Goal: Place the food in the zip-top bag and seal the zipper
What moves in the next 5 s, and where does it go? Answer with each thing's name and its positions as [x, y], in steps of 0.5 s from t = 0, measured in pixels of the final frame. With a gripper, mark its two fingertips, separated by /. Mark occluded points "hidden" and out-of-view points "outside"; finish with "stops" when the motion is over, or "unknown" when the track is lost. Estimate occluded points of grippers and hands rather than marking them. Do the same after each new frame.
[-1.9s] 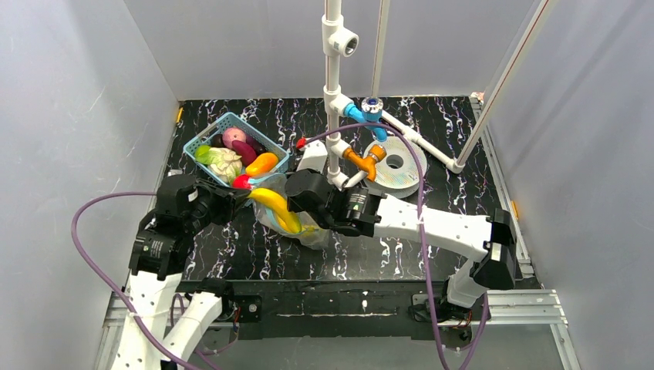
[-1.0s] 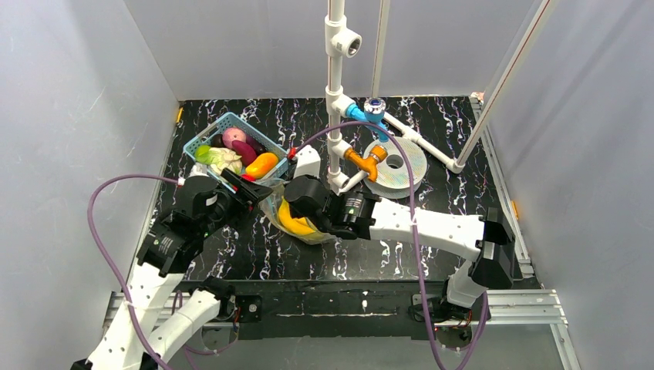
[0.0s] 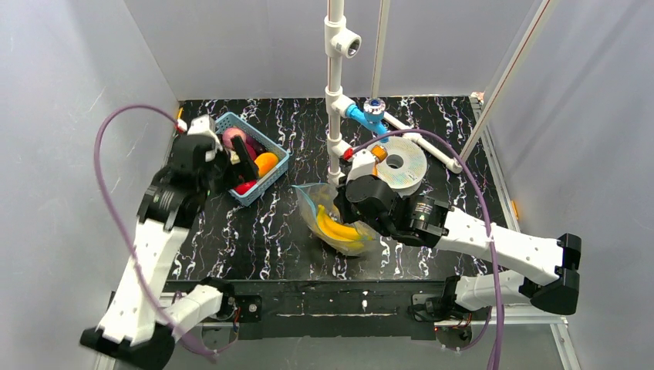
red tomato: [242, 183] [242, 183] [242, 183] [244, 184] [243, 183] [247, 170] [270, 176] [303, 195] [315, 208] [326, 223] [336, 233]
robot's left gripper: [226, 175]/[256, 167] [234, 177]/[254, 173] [235, 184]/[254, 181] [236, 184]/[255, 181] [239, 183]/[251, 181] [236, 165]/[249, 164] [259, 176]/[268, 176] [304, 200]/[310, 201] [304, 212]/[313, 211] [298, 205]/[313, 208] [262, 182]/[288, 186]

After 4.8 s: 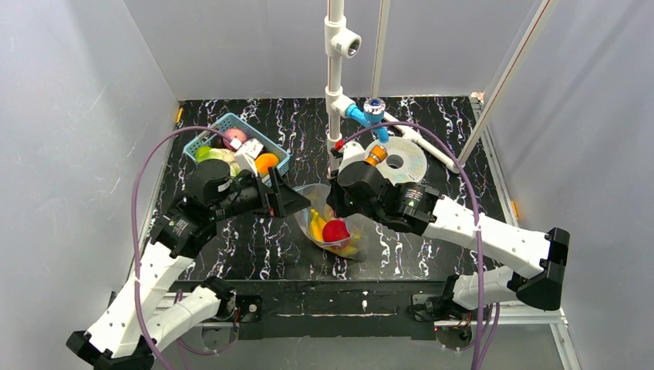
yellow banana: [331, 236] [333, 237] [336, 238] [339, 239] [339, 240] [338, 242] [338, 242] [340, 242] [324, 235] [306, 226] [294, 220]
red tomato: [336, 232] [336, 234] [338, 236] [340, 235] [338, 235] [338, 238] [338, 238] [339, 237] [328, 230] [314, 222] [299, 217]
orange mango: [262, 165] [262, 165] [262, 165] [262, 167] [263, 169] [263, 170] [262, 171] [252, 154] [266, 186] [280, 219] [282, 235]
clear zip-top bag: [332, 222] [331, 222] [332, 223] [334, 224] [334, 225] [334, 227] [334, 227] [335, 227] [323, 222] [308, 218] [293, 220]
robot's left gripper: [293, 200]/[309, 203] [230, 165]/[264, 166] [232, 145]/[261, 147] [252, 163]/[273, 167] [255, 168]/[270, 171] [256, 170]/[271, 174] [254, 171]/[266, 174] [239, 153]/[252, 155] [253, 198]/[263, 198] [275, 238]/[280, 233] [282, 251]/[283, 241]
robot's right gripper: [328, 200]/[328, 200] [329, 201]/[329, 201] [334, 202]/[334, 202] [334, 203]/[334, 203] [334, 204]/[334, 204] [336, 206]/[336, 206] [336, 205]/[336, 205] [336, 205]/[336, 205] [331, 200]/[331, 200] [304, 186]/[304, 186] [289, 193]/[289, 193]

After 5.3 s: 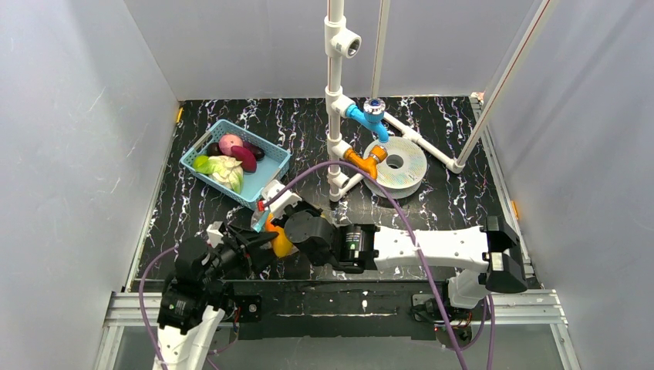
yellow banana: hidden hidden [302, 227] [334, 227] [337, 234] [328, 246] stops
red tomato: hidden hidden [313, 227] [349, 229] [351, 236] [342, 250] stops
orange mango: [281, 235] [282, 229] [288, 229] [320, 225] [323, 224] [314, 235] stops
purple sweet potato: [244, 158] [244, 158] [244, 158] [244, 158] [244, 158] [244, 158] [244, 158] [247, 152] [250, 146] [280, 128] [312, 181]
clear zip-top bag: [293, 223] [286, 223] [297, 224] [329, 218] [333, 222] [327, 232] [328, 231] [328, 231] [328, 232] [329, 231] [334, 231]
robot's left gripper: [280, 247]/[278, 236] [274, 233]/[263, 211] [262, 223]/[253, 203] [221, 193]/[244, 181] [226, 190]/[253, 179] [225, 150]/[249, 138] [231, 152]/[250, 144] [234, 155]/[248, 151] [241, 155]/[246, 154] [250, 129]/[255, 129] [275, 130]/[275, 135]
robot's right gripper: [289, 196]/[289, 196] [287, 205]/[287, 205] [309, 198]/[309, 198] [330, 199]/[330, 199] [332, 203]/[332, 203] [331, 212]/[331, 212] [330, 209]/[330, 209] [329, 209]/[329, 209] [329, 210]/[329, 210] [331, 210]/[331, 210] [334, 203]/[334, 203]

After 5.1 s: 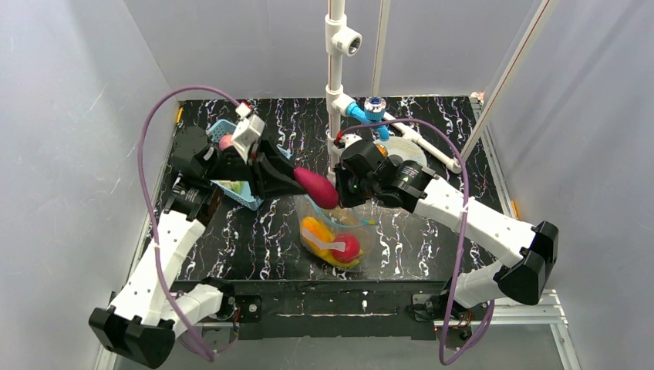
purple sweet potato: [316, 187] [334, 195] [336, 198] [330, 201] [320, 198] [310, 199] [315, 198] [326, 217] [341, 227] [330, 232] [328, 232]
robot's left gripper: [306, 180]/[305, 188] [324, 188]/[324, 195] [324, 193]/[324, 201] [314, 196]/[314, 203] [302, 196]/[304, 204] [297, 194]/[299, 201] [300, 201]/[302, 207] [320, 225]/[321, 230] [325, 215]/[330, 228] [284, 200]/[304, 222] [239, 206]/[262, 216]
robot's right gripper: [334, 200]/[334, 200] [334, 197]/[334, 197] [339, 196]/[339, 196] [334, 198]/[334, 198] [332, 201]/[332, 201] [332, 200]/[332, 200] [330, 201]/[330, 201] [328, 199]/[328, 199] [327, 199]/[327, 199] [327, 199]/[327, 199] [317, 201]/[317, 201]

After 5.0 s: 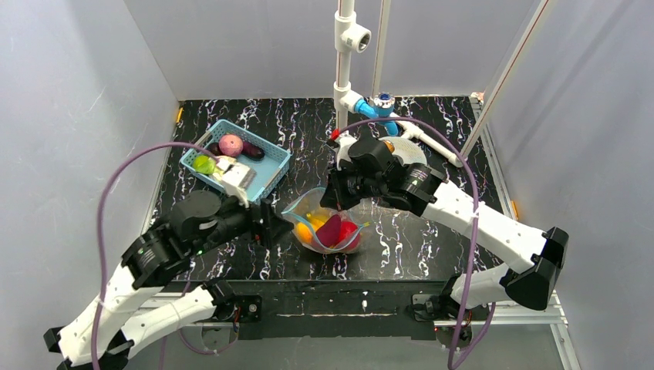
yellow banana: [326, 237] [319, 252] [324, 244] [327, 237] [329, 238] [328, 238] [328, 238] [324, 243] [320, 248] stops
red tomato: [346, 236] [337, 251] [344, 247] [351, 240] [351, 243] [350, 243] [350, 243] [345, 246] [339, 248] stops
purple sweet potato: [329, 231] [320, 239] [325, 238] [328, 235] [330, 234] [329, 235] [329, 235] [325, 237] [322, 239] stops
pink onion: [231, 145] [231, 145] [231, 145] [231, 145] [231, 145] [232, 146] [231, 145] [260, 175] [288, 205] [304, 218] [304, 213]
robot's left gripper: [271, 210]/[292, 224] [220, 207]/[245, 209] [225, 162]/[258, 159] [215, 143]/[242, 135] [213, 147]/[236, 138] [223, 149]/[243, 141] [227, 151]/[242, 145] [229, 137]/[244, 132] [260, 185]/[269, 184] [297, 224]/[303, 229] [299, 222]/[310, 224]

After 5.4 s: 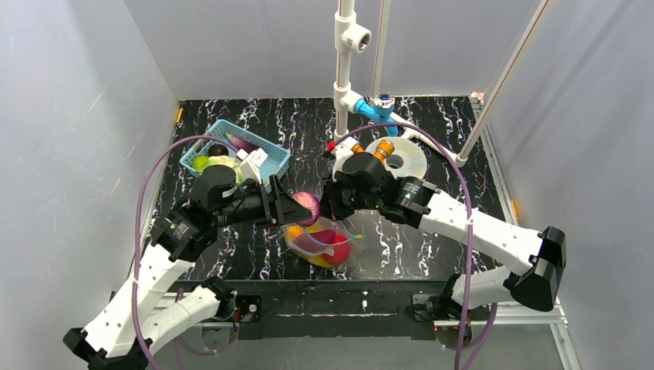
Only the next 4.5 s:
yellow banana: [318, 250] [320, 247] [319, 244] [316, 245] [315, 245] [314, 244] [312, 241] [304, 239] [299, 259] [310, 258]
orange mango: [305, 239] [305, 240] [304, 241] [301, 243] [301, 241] [301, 240] [299, 239] [293, 237] [289, 244] [299, 243]
purple sweet potato: [318, 240] [319, 240] [319, 240] [316, 242] [316, 242] [315, 241] [313, 239] [306, 239] [302, 236] [311, 228]
pink onion: [304, 208] [309, 216] [308, 222] [305, 223] [306, 224] [314, 230] [322, 240] [312, 248] stops
clear zip-top bag: [322, 231] [322, 231] [321, 230] [318, 232] [317, 231] [317, 230] [315, 229] [308, 231] [309, 236] [317, 234]
robot's left gripper: [300, 215]/[310, 215] [301, 216]/[315, 216] [288, 222]/[306, 224] [291, 237]/[299, 239] [300, 236]/[309, 237] [294, 229]/[305, 232] [276, 230]/[291, 236] [255, 226]/[273, 233] [247, 215]/[276, 215] [217, 160]/[244, 149]

